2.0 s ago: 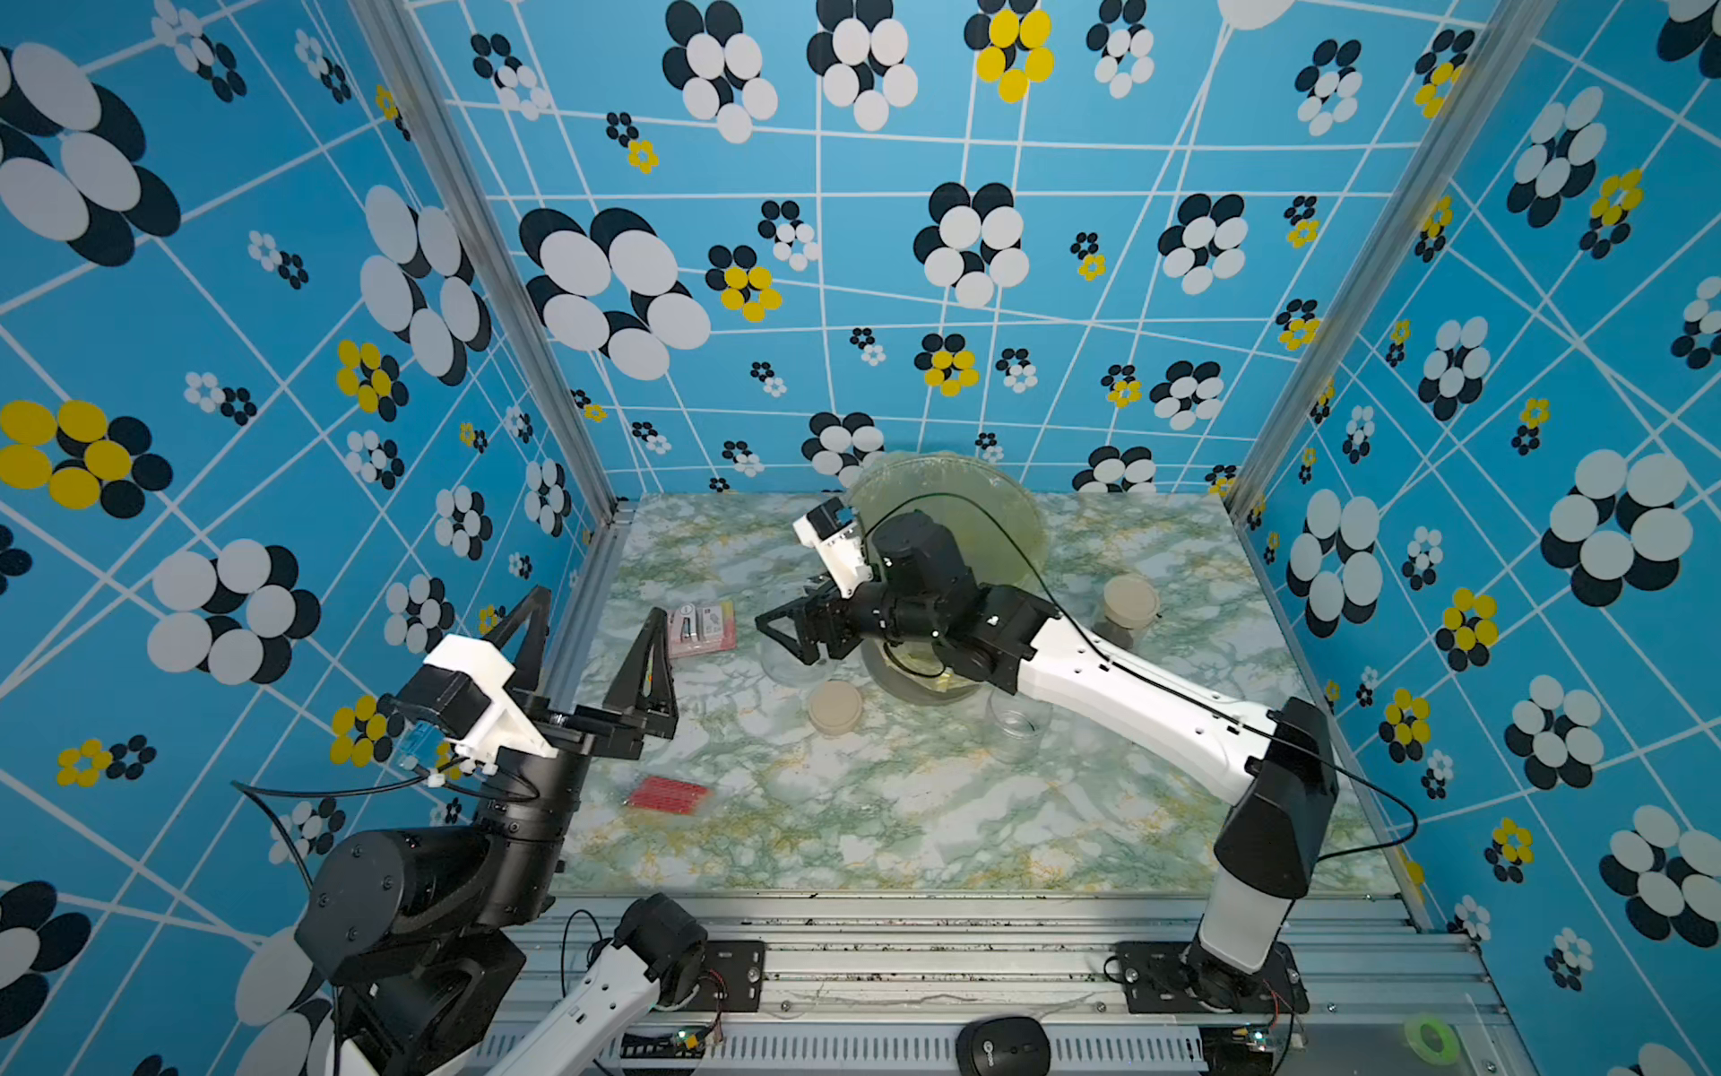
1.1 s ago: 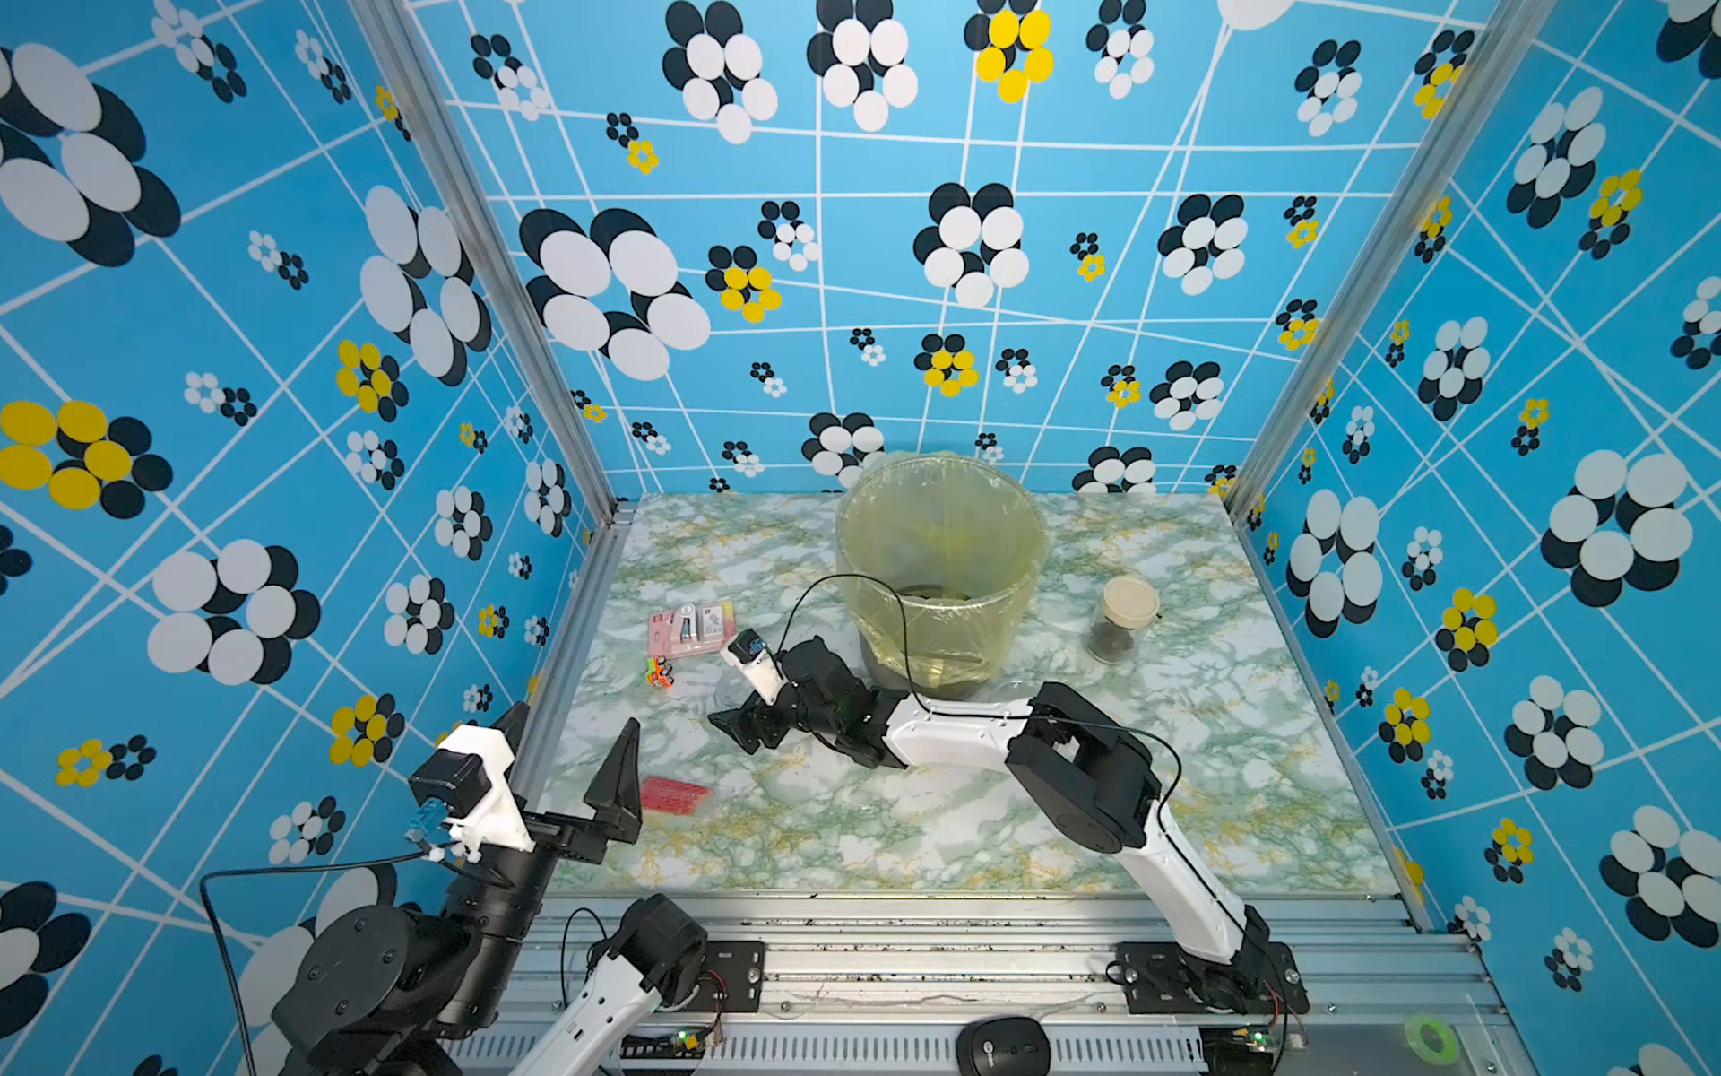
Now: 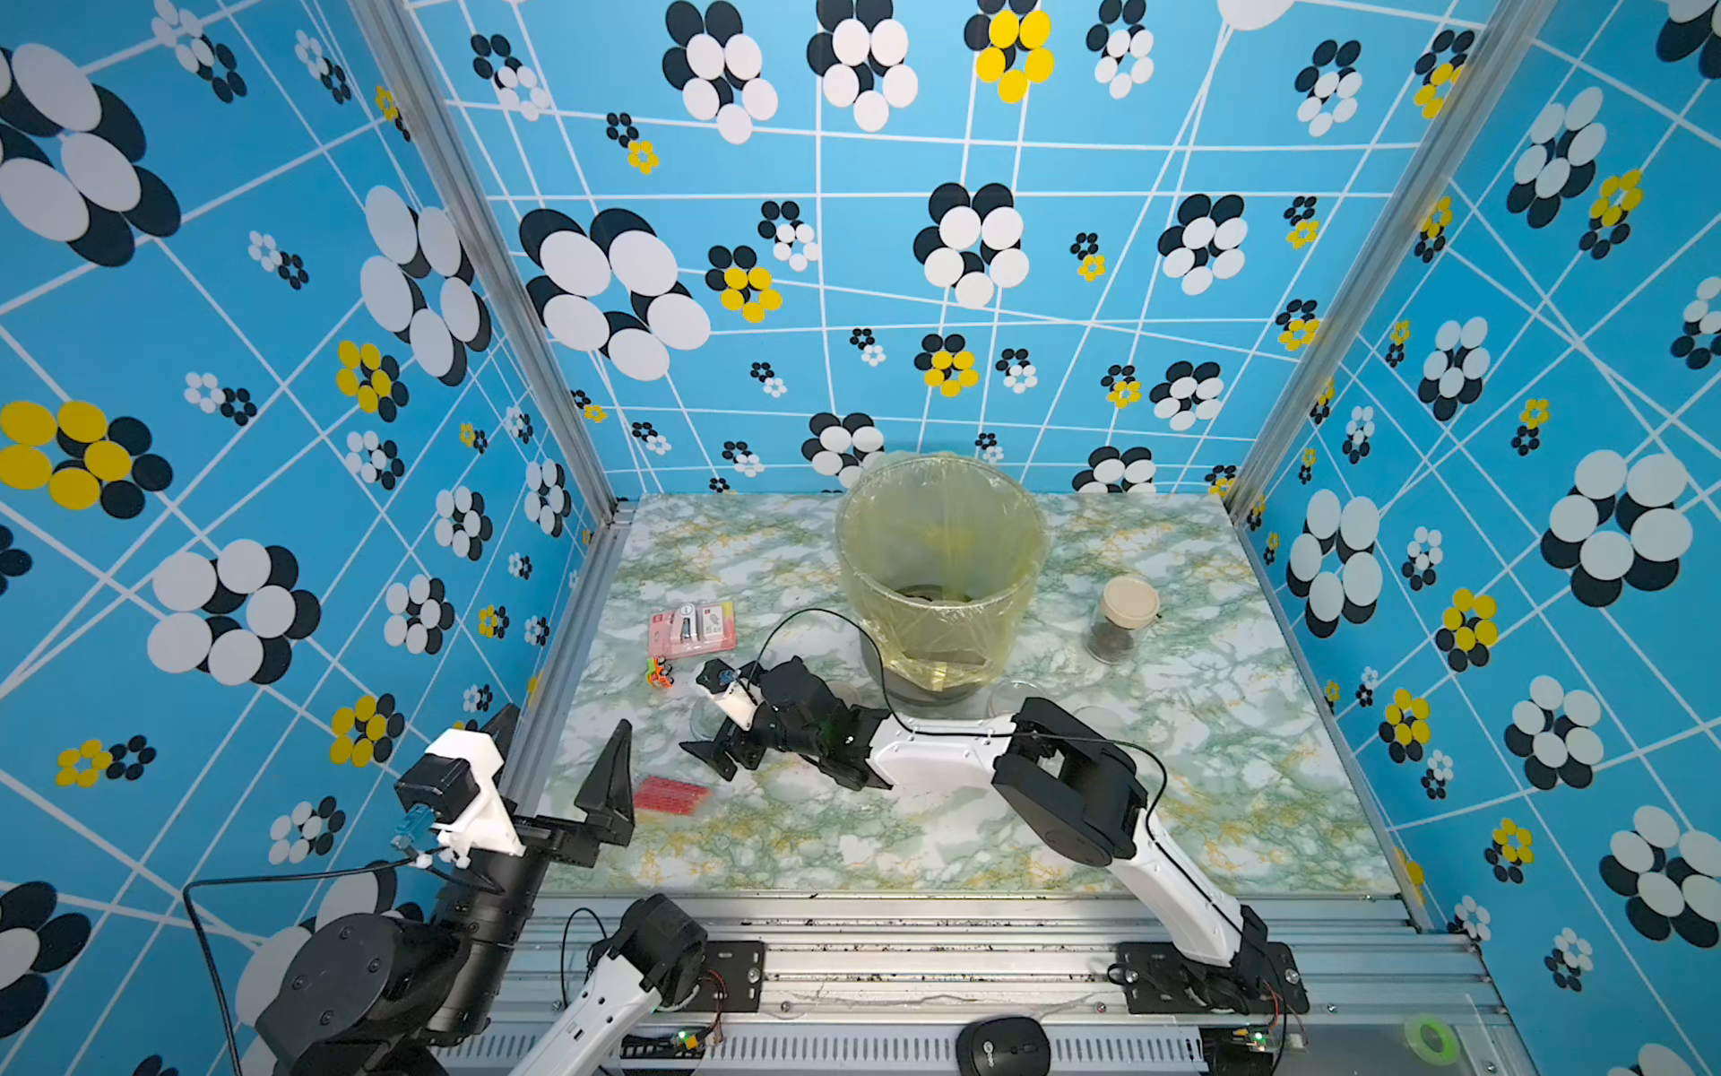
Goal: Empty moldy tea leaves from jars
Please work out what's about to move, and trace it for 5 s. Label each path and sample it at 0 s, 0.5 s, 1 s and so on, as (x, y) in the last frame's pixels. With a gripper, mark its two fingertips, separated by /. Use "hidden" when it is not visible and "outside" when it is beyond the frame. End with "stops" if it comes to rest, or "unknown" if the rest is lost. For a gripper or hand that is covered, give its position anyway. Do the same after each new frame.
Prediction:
clear jar with tea leaves: (1119, 621) (1119, 621) hidden (1119, 621) (1119, 621) (1119, 621) (1119, 621) (1116, 621) (1112, 621) (1119, 609) (1138, 581)
robot's left gripper: (525, 702)/(633, 719) (557, 647)/(667, 665) (636, 563)/(739, 579) (688, 589)/(779, 606) (690, 633)/(776, 653) (696, 634)/(780, 653) (703, 634)/(785, 654) (705, 634)/(786, 654) (709, 635)/(790, 655) (737, 617)/(814, 643) (814, 499)/(885, 538)
robot's right gripper: (682, 742)/(717, 681) (671, 663)/(717, 591) (852, 555)/(926, 499) (1081, 558)/(1162, 568) (1105, 578)/(1173, 602) (1100, 579)/(1164, 601) (1095, 589)/(1159, 609) (1092, 597)/(1150, 614) (1091, 602)/(1143, 614) (1101, 590)/(1156, 606) (1136, 569)/(1194, 591)

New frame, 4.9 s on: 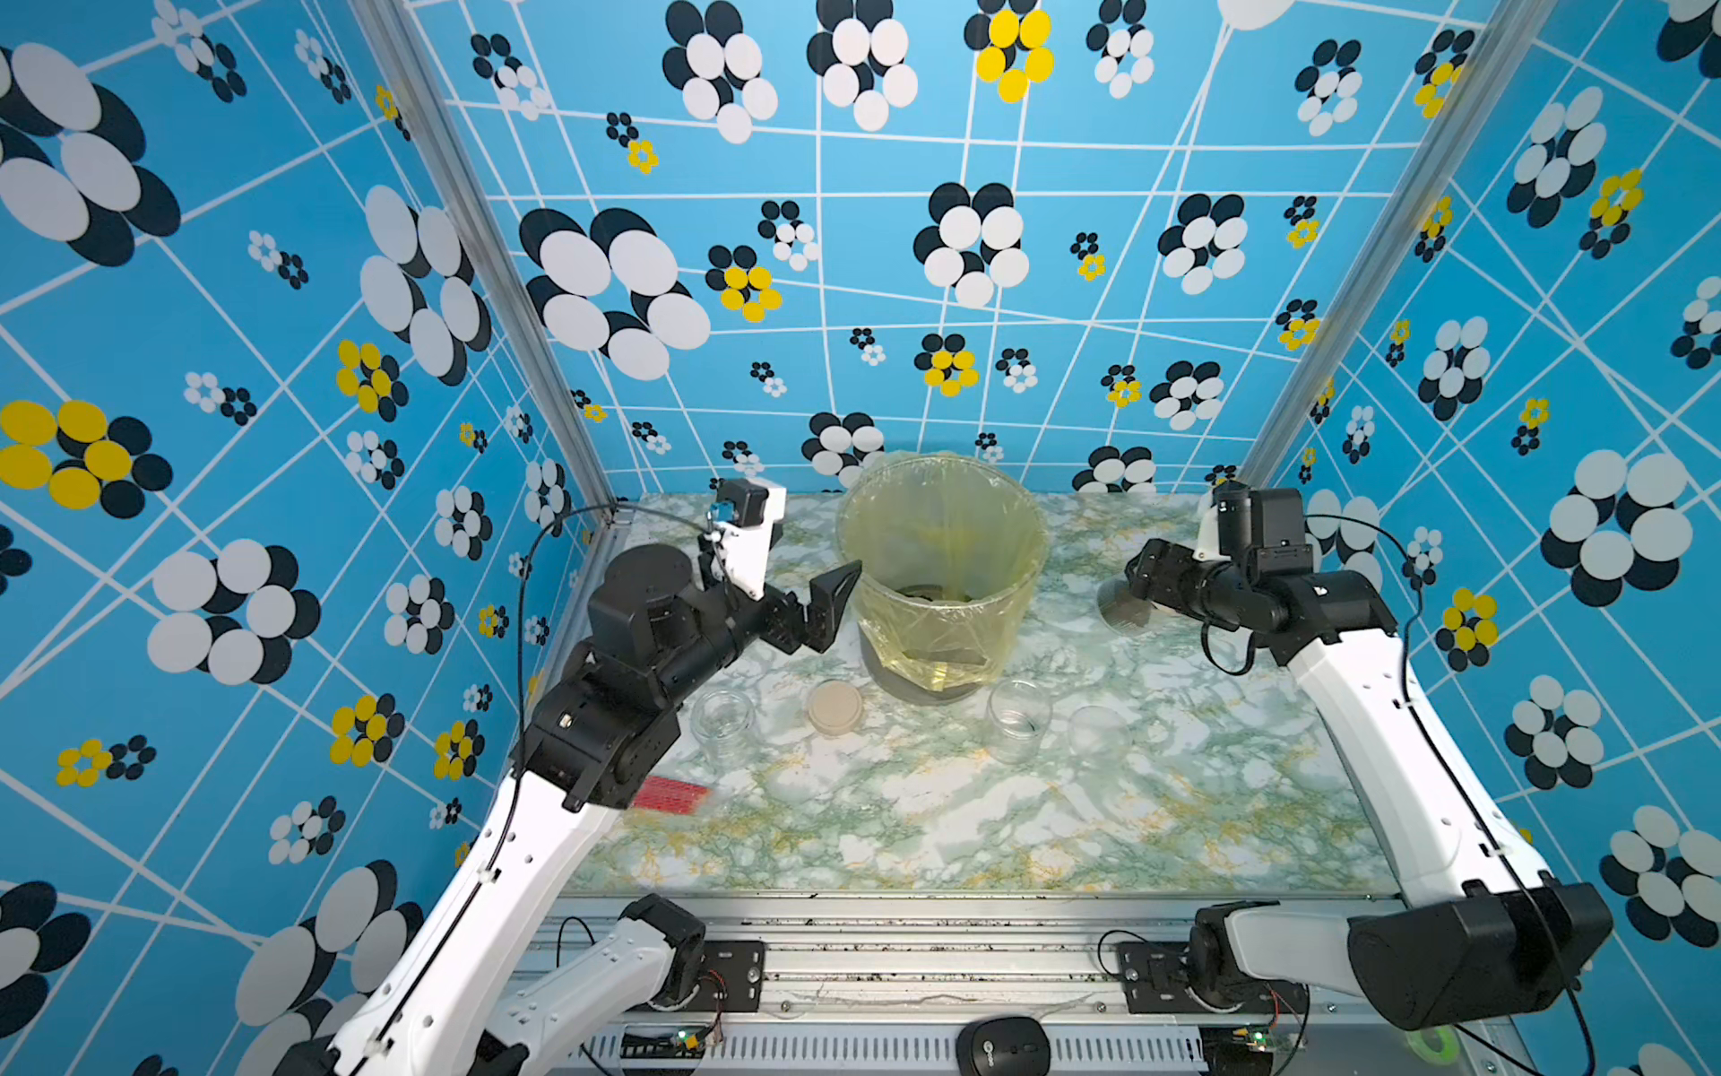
clear jar with tea leaves: (1137, 592) (1142, 536) (1098, 499) (1041, 473) (1014, 463) (1011, 460) (1011, 460) (992, 475) (957, 487) stops
beige jar lid: hidden (1194, 511) (1153, 479) (1096, 449) (1073, 441) (1070, 438) (1070, 438) (1047, 454) (1011, 460) stops
robot's left gripper: (785, 530)/(860, 566) (885, 464)/(935, 511) (930, 454)/(958, 520) (976, 446)/(994, 509) (1006, 442)/(1015, 502) (1012, 444)/(1018, 495) (1010, 446)/(1018, 497) (988, 456)/(1005, 513) (937, 459)/(970, 527) (919, 450)/(956, 516) (935, 457)/(969, 525)
robot's right gripper: (1130, 568)/(1187, 589) (1159, 508)/(1215, 530) (1097, 469)/(1136, 494) (1047, 425)/(1077, 451) (1024, 423)/(1049, 454) (1024, 417)/(1047, 449) (1022, 421)/(1046, 451) (1019, 421)/(1047, 455) (1032, 441)/(1055, 480) (1020, 429)/(1040, 469) (1002, 429)/(1024, 467)

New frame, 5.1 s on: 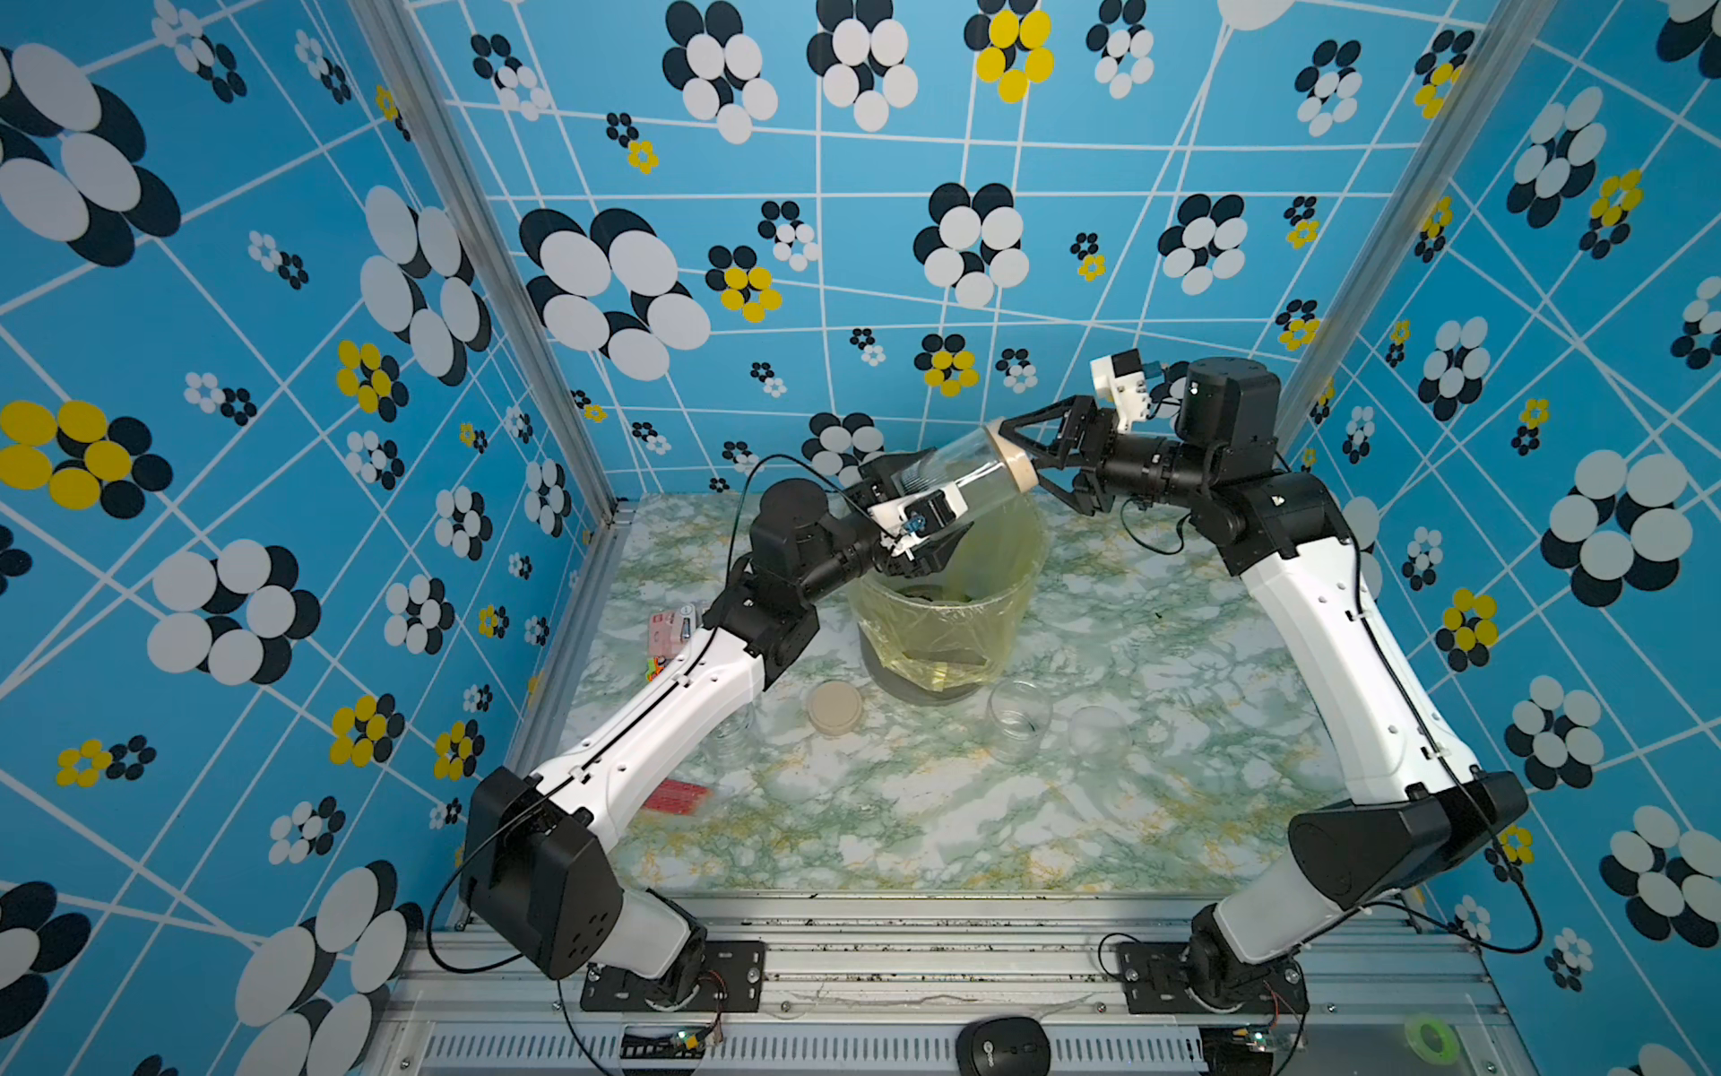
clear jar with tea leaves: (957, 482) (960, 479) (960, 473) (963, 452) (961, 442) (960, 432) (962, 444) (953, 459) (967, 476) (975, 475) (981, 470)
beige jar lid: (1011, 455) (1014, 452) (1014, 444) (1011, 425) (1012, 416) (1014, 408) (1014, 421) (1006, 438) (1021, 450) (1029, 451) (1035, 449)
robot's left gripper: (934, 452)/(969, 519) (937, 449)/(971, 516) (938, 442)/(972, 509) (934, 435)/(971, 495) (945, 437)/(967, 479) (949, 430)/(963, 463) (950, 447)/(967, 484) (926, 448)/(955, 504) (943, 443)/(976, 512) stops
robot's right gripper: (1002, 429)/(1024, 468) (1001, 432)/(1021, 468) (1002, 426)/(1019, 461) (1001, 414)/(1012, 441) (1011, 409)/(1014, 428) (1016, 402)/(1013, 414) (1014, 407)/(1014, 429) (1040, 425)/(1052, 466) (1039, 424)/(1051, 477) (1029, 418)/(1043, 471) (1020, 425)/(1037, 475)

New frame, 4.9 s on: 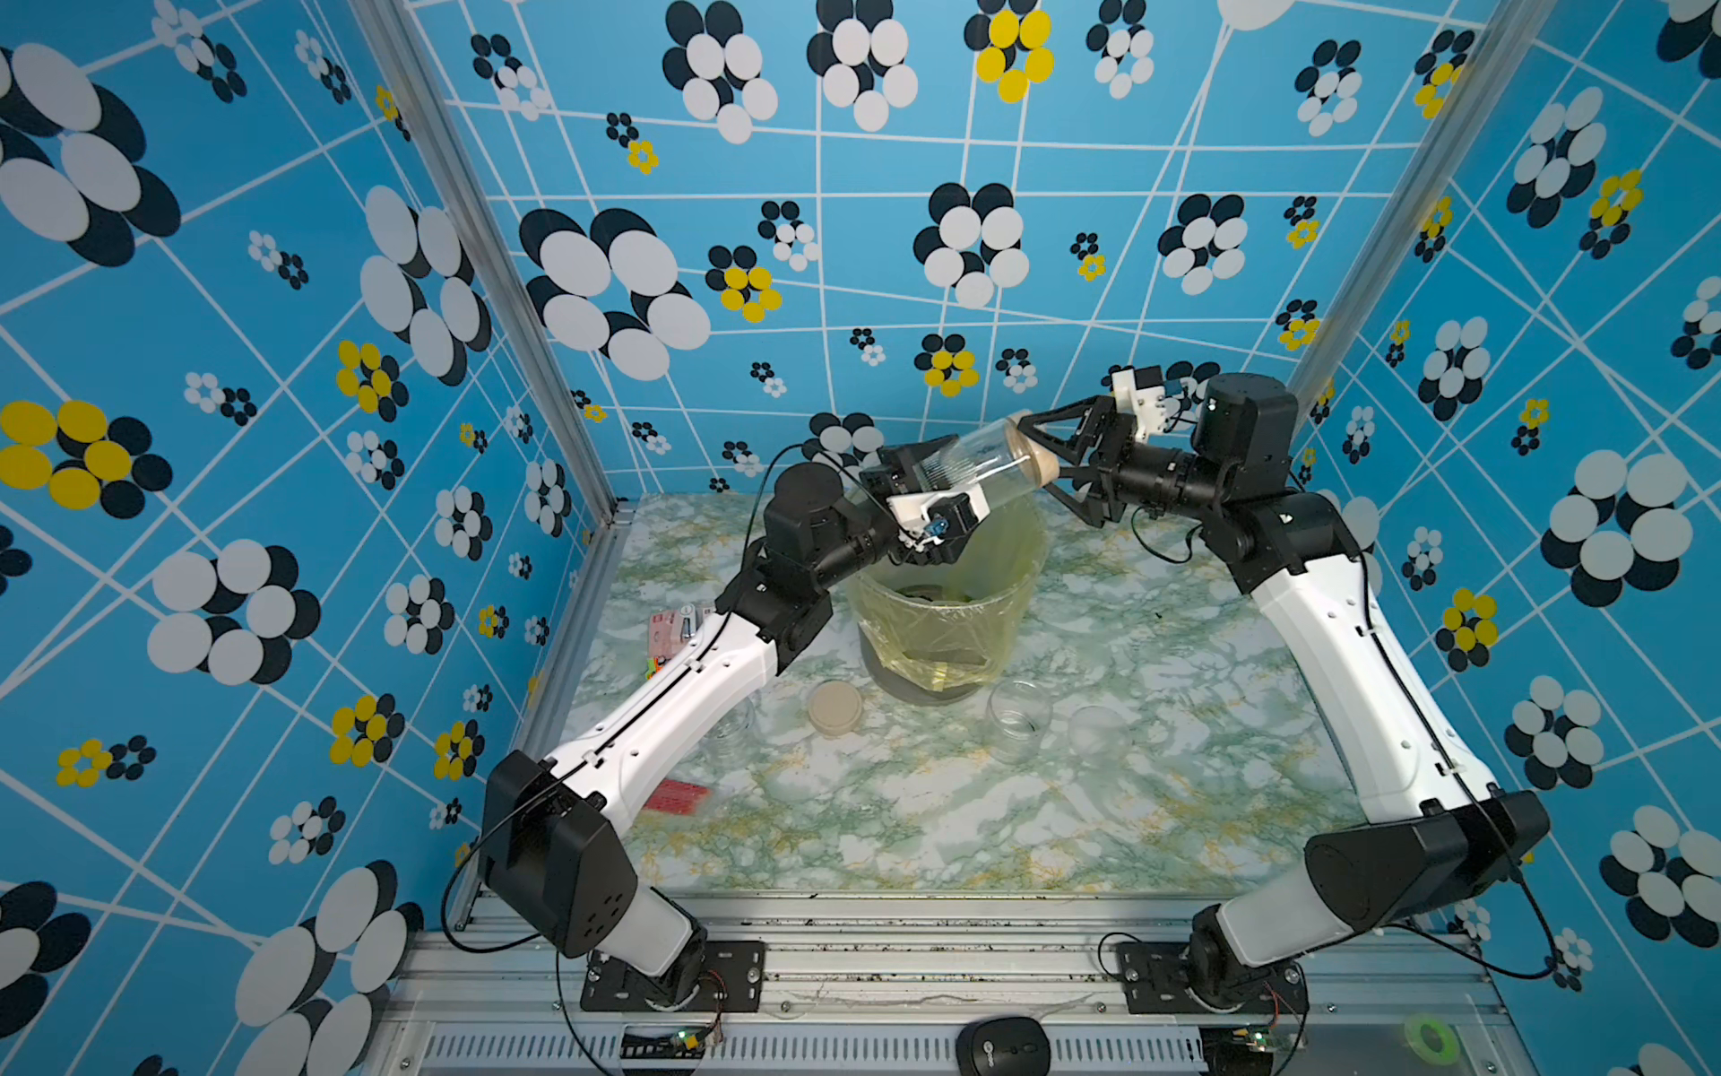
clear jar with tea leaves: (981, 471) (981, 468) (978, 462) (975, 457) (971, 449) (967, 440) (964, 436) (961, 436) (953, 438) (941, 454) (934, 459)
beige jar lid: (1035, 449) (1035, 447) (1031, 439) (1026, 431) (1023, 422) (1020, 413) (1034, 407) (1058, 405) (1100, 445) (1118, 582) hidden
robot's left gripper: (956, 439)/(983, 509) (959, 435)/(987, 506) (960, 430)/(989, 501) (952, 432)/(988, 498) (947, 430)/(971, 478) (950, 436)/(967, 470) (951, 437)/(968, 470) (951, 439)/(967, 471) (937, 435)/(957, 473) (925, 454)/(948, 494) (915, 454)/(942, 496)
robot's right gripper: (1021, 425)/(1037, 475) (1022, 418)/(1032, 463) (1024, 415)/(1032, 457) (1018, 412)/(1027, 445) (1011, 401)/(1015, 423) (1013, 399)/(1013, 416) (1017, 399)/(1016, 414) (1040, 378)/(1039, 390) (1093, 425)/(1112, 438) (1097, 581)/(1137, 600) (1086, 630)/(1131, 650)

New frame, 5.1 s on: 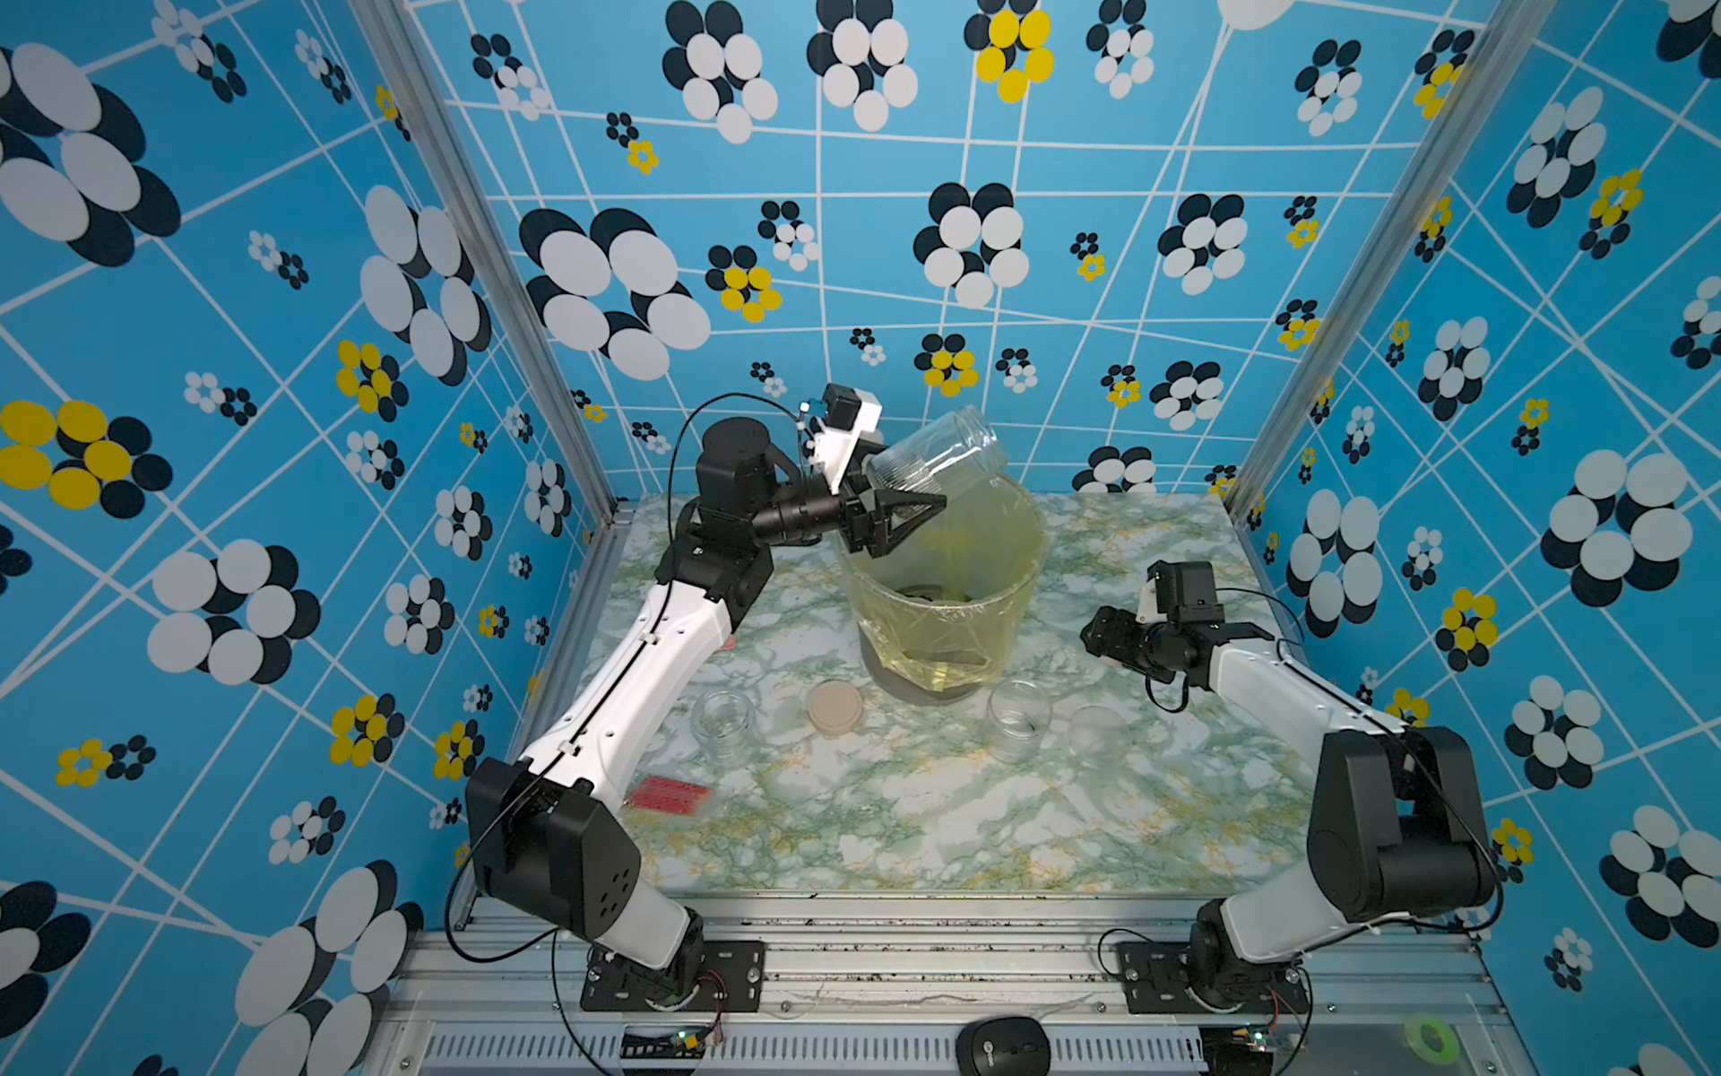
clear jar with tea leaves: (933, 460) (938, 476) (938, 475) (940, 465) (946, 451) (958, 435) (969, 418) (978, 413) (990, 417) (990, 417) (976, 428)
robot's left gripper: (915, 458)/(943, 499) (918, 478)/(948, 518) (917, 469)/(948, 511) (917, 462)/(948, 506) (921, 449)/(952, 493) (930, 426)/(962, 467) (947, 417)/(978, 456) (961, 413)/(991, 454) stops
robot's right gripper: (1084, 634)/(1130, 653) (1076, 628)/(1124, 641) (1063, 638)/(1119, 648) (1069, 617)/(1131, 629) (1087, 528)/(1134, 552) (1087, 438)/(1082, 463) (1039, 416)/(1026, 433) (1008, 407)/(996, 425) (1000, 396)/(986, 415) stops

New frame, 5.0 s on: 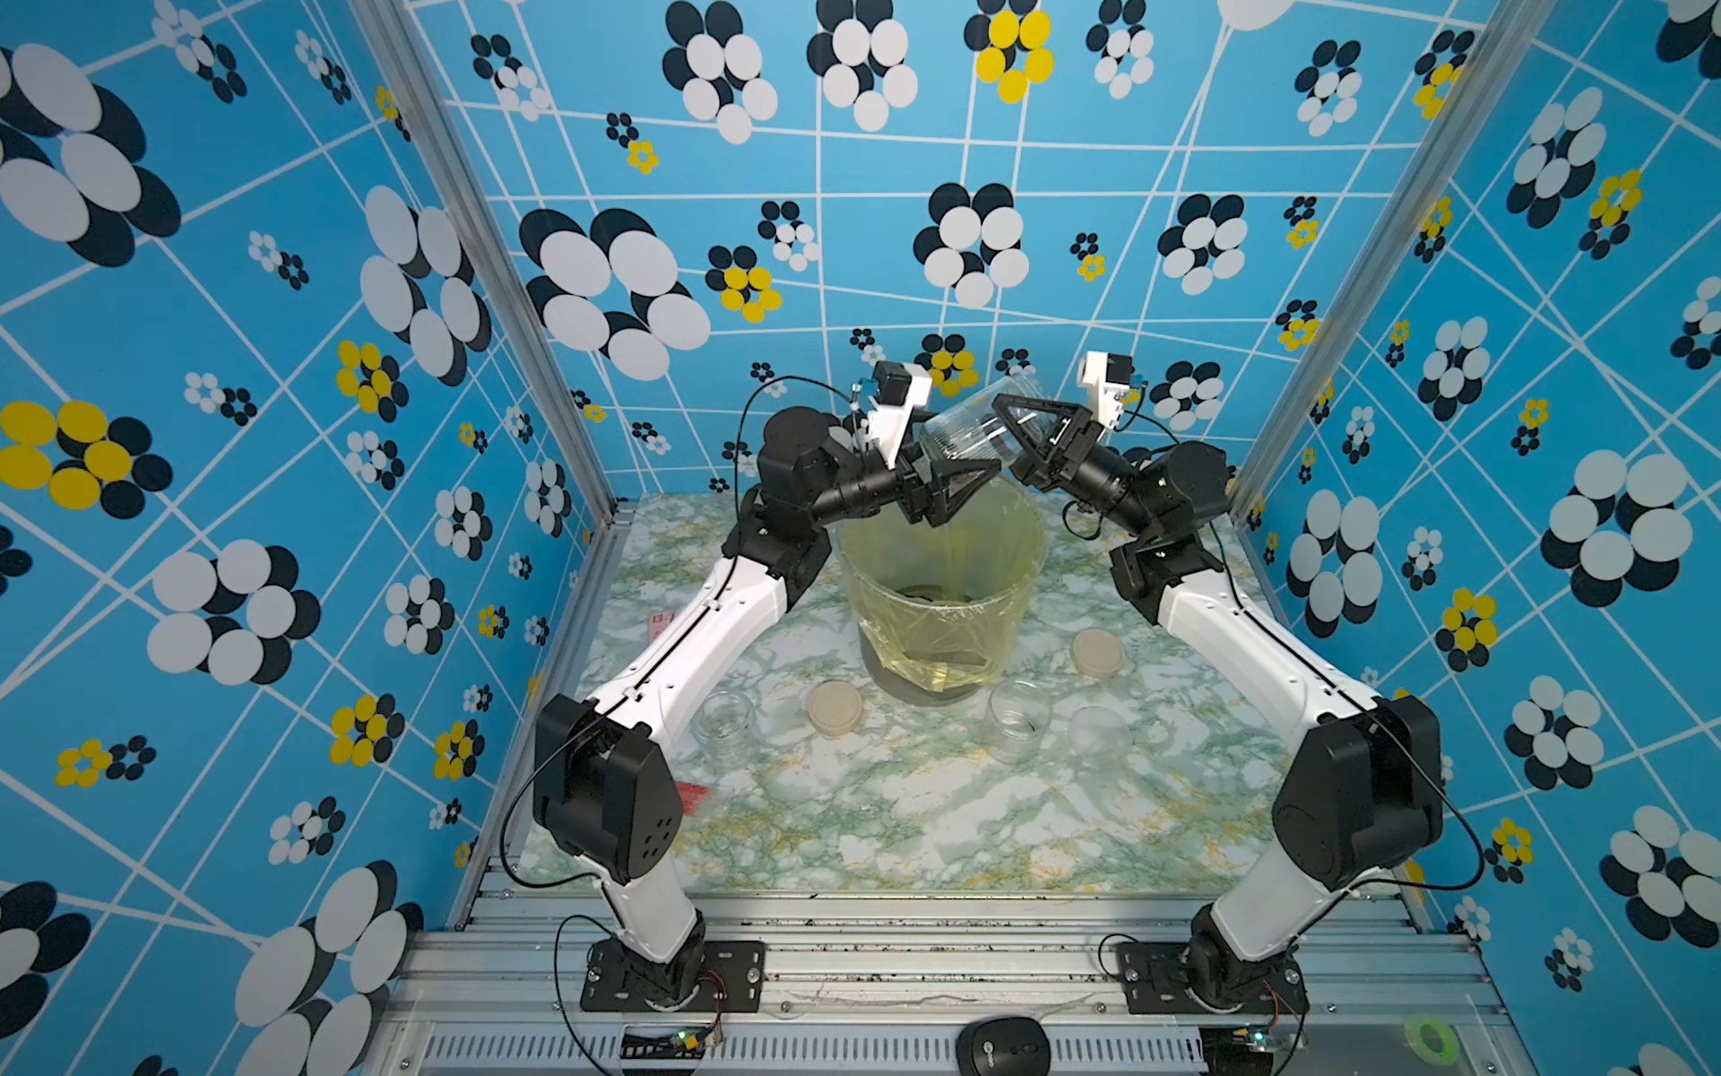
robot's left gripper: (964, 422)/(997, 463) (957, 403)/(999, 456) (954, 386)/(1001, 444) (958, 402)/(1004, 458) (965, 401)/(1009, 455) (966, 397)/(1014, 456) (964, 396)/(1012, 455) (967, 393)/(1013, 454) (976, 389)/(1014, 439) (975, 390)/(1013, 440) (961, 409)/(998, 451)

